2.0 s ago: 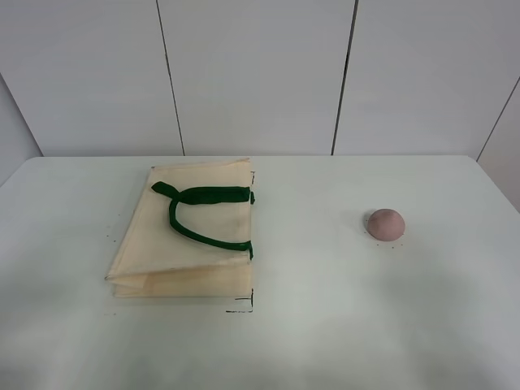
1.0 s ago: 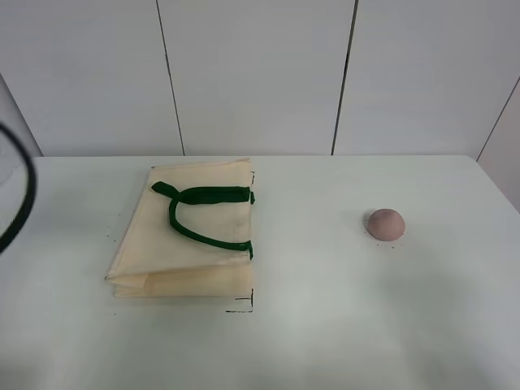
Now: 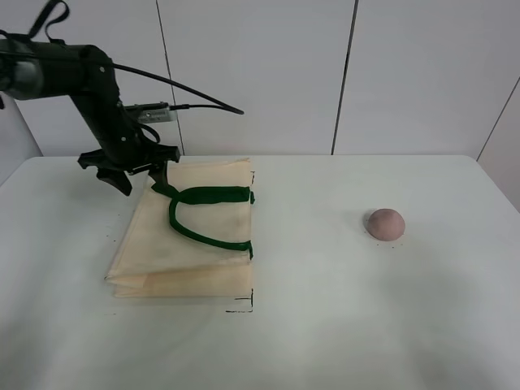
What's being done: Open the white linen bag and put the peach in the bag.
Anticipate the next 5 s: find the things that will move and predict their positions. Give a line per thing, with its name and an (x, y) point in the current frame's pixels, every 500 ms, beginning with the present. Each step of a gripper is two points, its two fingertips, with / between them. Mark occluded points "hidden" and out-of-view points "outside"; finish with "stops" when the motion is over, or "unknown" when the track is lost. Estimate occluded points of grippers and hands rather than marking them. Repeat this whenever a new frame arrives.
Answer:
white linen bag with green handles: (188, 232) (188, 232) (188, 232) (188, 232) (185, 230) (185, 205) (196, 201) stops
pink peach: (386, 225) (386, 225) (386, 225) (386, 225) (386, 225) (386, 225) (386, 225) (386, 225) (386, 225) (383, 219) (367, 116)
left gripper: (128, 196)/(165, 188) (155, 213)/(191, 210) (158, 225)/(188, 224) (171, 219)/(182, 217) (168, 182)/(174, 180) (153, 66)/(160, 65) (149, 54)/(155, 54) stops
right gripper: outside outside outside outside outside outside outside (375, 202)/(423, 193) (366, 228)/(409, 219) (379, 223)/(388, 218) (359, 124)/(370, 117)

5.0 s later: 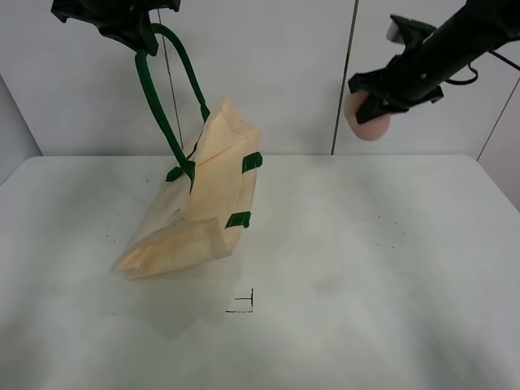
white linen bag with green handles: (197, 202) (197, 202) (198, 207) (198, 207) (199, 204) (199, 204) (199, 204) (199, 204) (199, 204) (200, 206) (201, 221)
pink peach: (367, 116) (265, 138) (231, 187) (210, 208) (210, 210) (210, 210) (210, 210) (210, 210) (210, 210) (211, 210) hidden
left gripper: (149, 54)/(156, 55) (150, 54)/(156, 55) (150, 55)/(157, 56) (150, 55)/(157, 56) (150, 55)/(157, 56) (150, 55)/(157, 56) (150, 55)/(157, 56) (150, 55)/(157, 56) (150, 55)/(157, 56) (151, 65)/(157, 66) (164, 135)/(176, 136)
right gripper: (359, 124)/(370, 117) (259, 144)/(268, 138) (217, 170)/(231, 168) (212, 190)/(235, 184) (294, 172)/(339, 162) (373, 166)/(421, 161) (397, 173)/(451, 169) outside outside outside outside

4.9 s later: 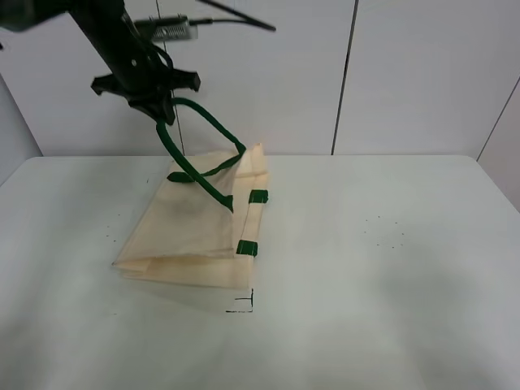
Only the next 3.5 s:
left gripper: (165, 124)/(172, 124) (161, 171)/(188, 173) (132, 184)/(167, 186) (86, 183)/(122, 182) (34, 170)/(80, 168) outside outside outside

